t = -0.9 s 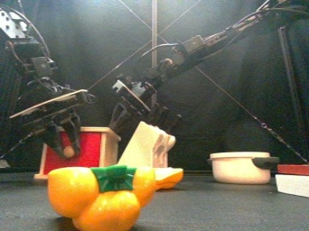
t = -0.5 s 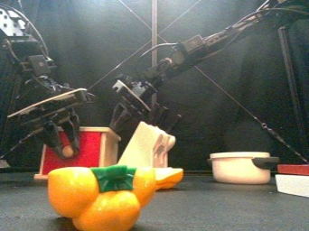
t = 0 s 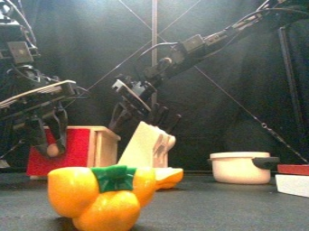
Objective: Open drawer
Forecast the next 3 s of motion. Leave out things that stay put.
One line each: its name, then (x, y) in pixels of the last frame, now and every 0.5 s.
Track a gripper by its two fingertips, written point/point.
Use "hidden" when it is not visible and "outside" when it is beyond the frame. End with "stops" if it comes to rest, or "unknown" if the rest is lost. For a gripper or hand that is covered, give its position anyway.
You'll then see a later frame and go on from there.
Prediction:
red-fronted wooden drawer: (63, 152) (59, 150) (55, 149) (51, 149) (49, 150) (48, 151) (48, 152)
left gripper: (47, 156)/(63, 153) (41, 154)/(58, 150) (35, 152)/(53, 147) (27, 153)/(46, 147) (23, 155)/(44, 149) (18, 155)/(43, 146) (13, 154)/(42, 143)

